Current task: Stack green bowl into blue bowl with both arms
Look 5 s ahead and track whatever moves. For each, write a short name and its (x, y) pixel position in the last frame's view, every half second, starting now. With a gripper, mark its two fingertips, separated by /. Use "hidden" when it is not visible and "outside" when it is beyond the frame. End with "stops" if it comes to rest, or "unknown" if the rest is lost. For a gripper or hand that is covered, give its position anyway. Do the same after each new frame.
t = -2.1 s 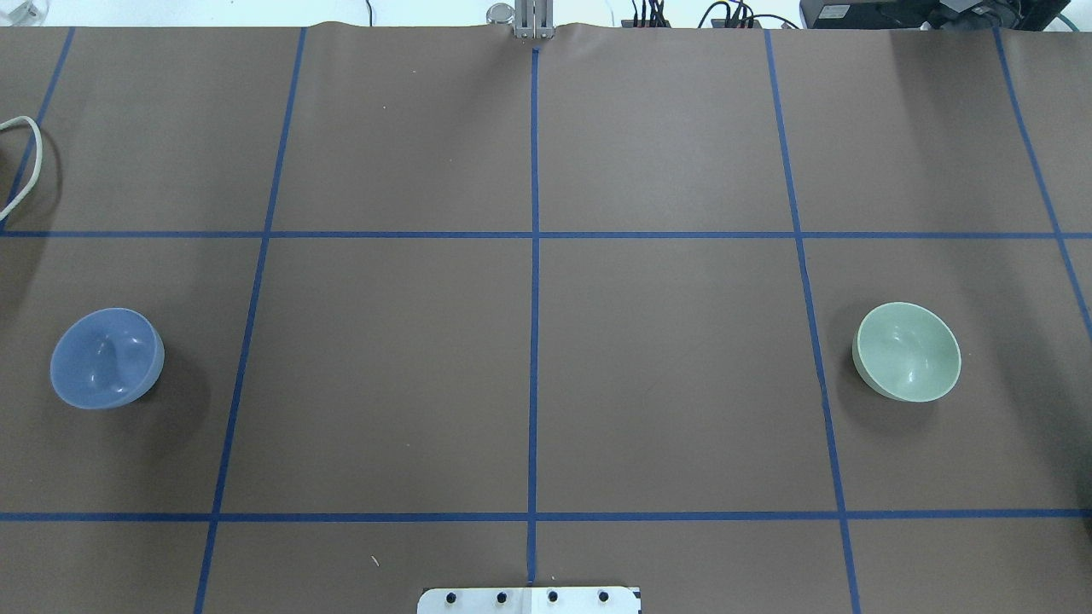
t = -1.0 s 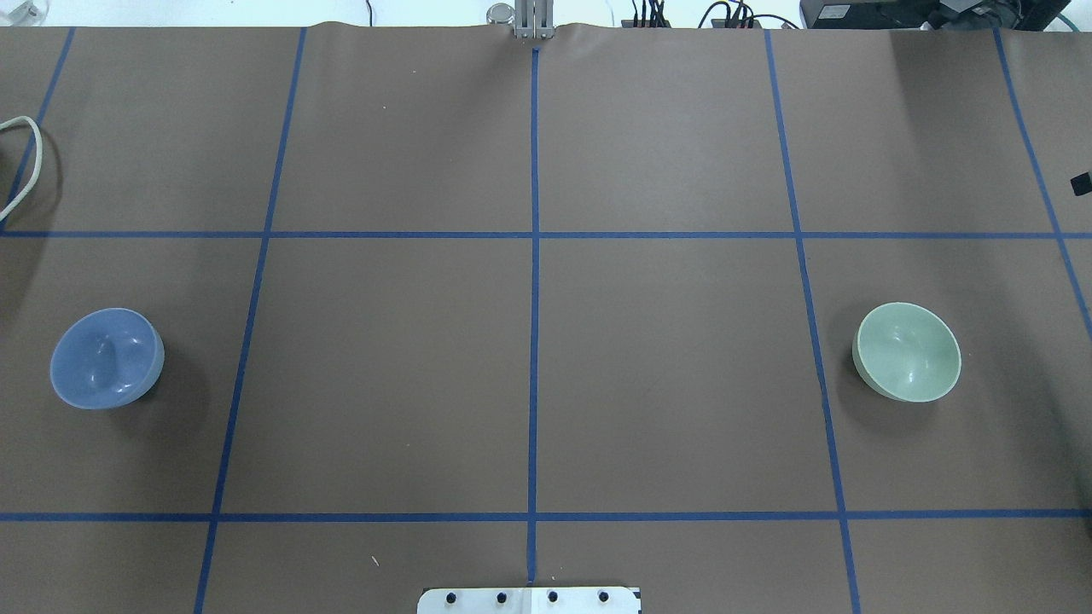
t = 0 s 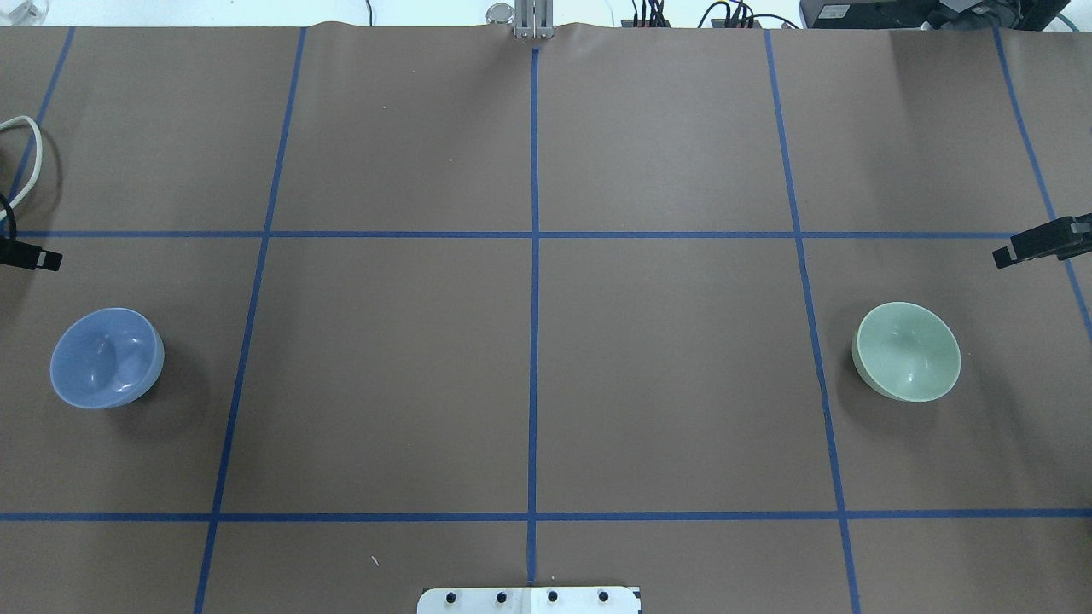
blue bowl: (107, 358) (107, 358) (107, 358) (107, 358) (109, 357) (113, 356) (131, 349) (164, 339) (194, 322) (252, 305) (340, 291)
green bowl: (906, 351) (906, 351) (906, 351) (906, 351) (906, 351) (906, 351) (906, 351) (906, 351) (906, 351) (890, 333) (858, 295)
robot's left gripper: (24, 268)/(78, 282) (28, 304)/(83, 318) (34, 321)/(89, 336) (48, 334)/(100, 349) (70, 341)/(102, 351) (86, 344)/(94, 347) (99, 344)/(102, 345) (141, 328)/(145, 329) (166, 312)/(169, 313) (185, 300)/(188, 301) (263, 274)/(267, 275)
robot's right gripper: (983, 289)/(1040, 280) (992, 339)/(1049, 327) (977, 344)/(1034, 330) (968, 346)/(1024, 331) (968, 346)/(1023, 331) (968, 346)/(1023, 331) (966, 347)/(1021, 333) (944, 347)/(998, 333) (929, 342)/(973, 331) (933, 336)/(936, 335) (904, 314)/(906, 314)

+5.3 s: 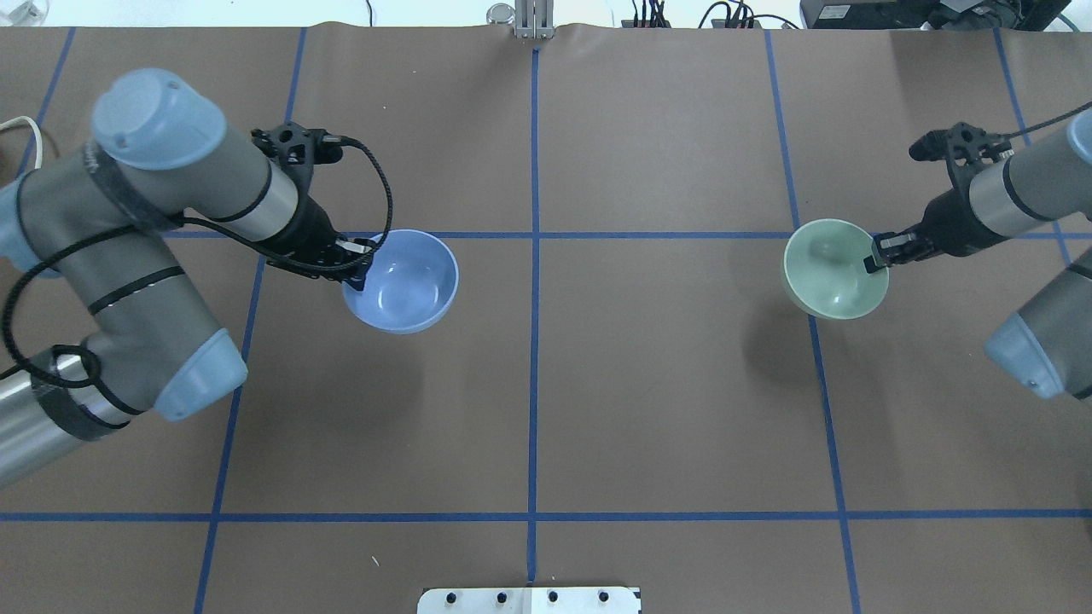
blue bowl: (401, 281) (473, 295) (512, 313) (519, 318) (526, 324) (531, 327) (531, 327) (531, 327) (531, 327) hidden hidden
green bowl: (836, 269) (797, 211) (786, 182) (782, 178) (778, 175) (748, 183) (670, 214) (592, 245) (544, 296) (531, 323) (533, 326)
robot's left gripper: (351, 282)/(354, 282) (430, 297)/(434, 297) (467, 314)/(470, 315) (485, 325)/(488, 325) (483, 324)/(501, 326) (454, 300)/(510, 306) (323, 217)/(382, 225) (151, 157)/(207, 173) outside/(32, 155) outside outside
robot's right gripper: (871, 271)/(874, 271) (832, 210)/(835, 210) (822, 184)/(825, 184) (813, 177)/(816, 177) (813, 178)/(816, 177) (805, 176)/(808, 176) (730, 197)/(734, 197) (643, 248)/(646, 249) (590, 304)/(593, 304) (580, 327)/(583, 328) (581, 331)/(584, 331)

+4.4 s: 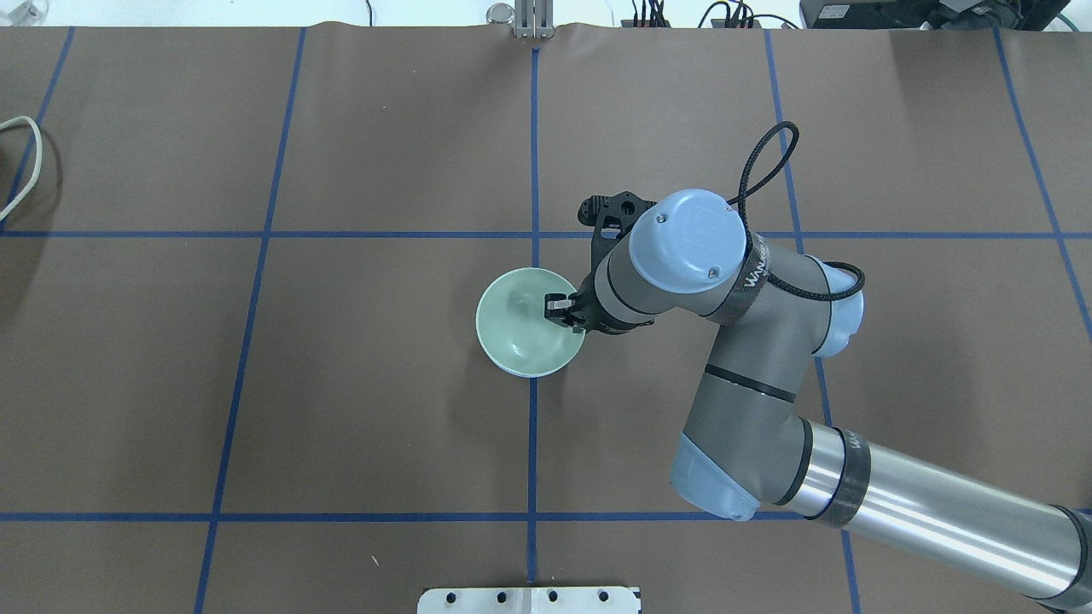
robot's right gripper: (580, 325)/(583, 325) (580, 330)/(583, 330) (582, 331)/(586, 331) (583, 329)/(587, 330) (579, 326)/(582, 326) (577, 325)/(581, 325) (578, 315)/(585, 315) (561, 303)/(605, 304) (608, 231)/(671, 230) (790, 138)/(850, 131) (1003, 113)/(1065, 103)

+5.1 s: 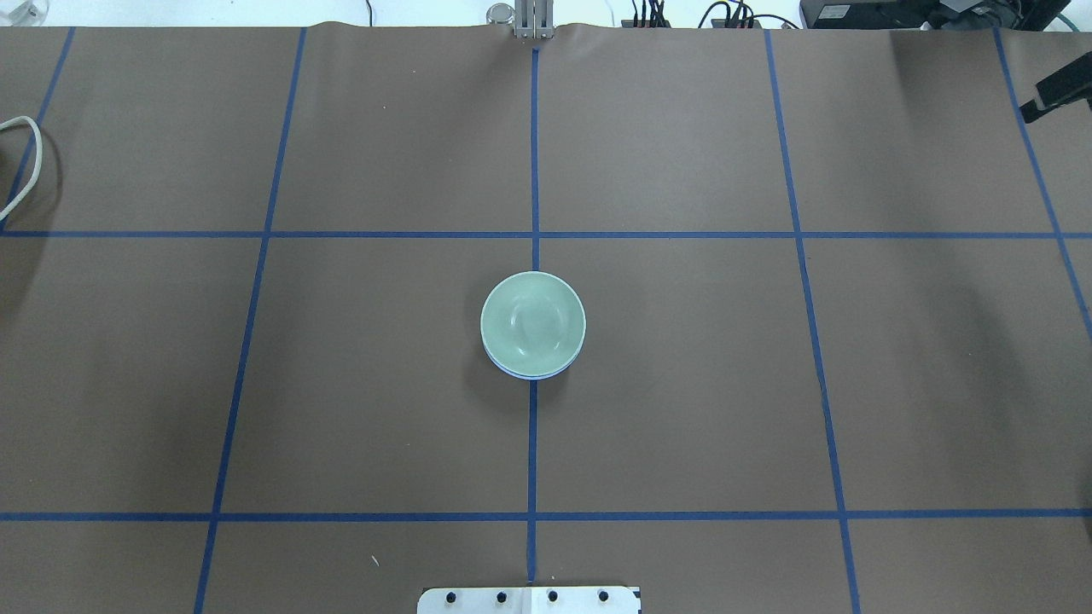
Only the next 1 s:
robot's right gripper: (1028, 116)/(1090, 106) outside outside

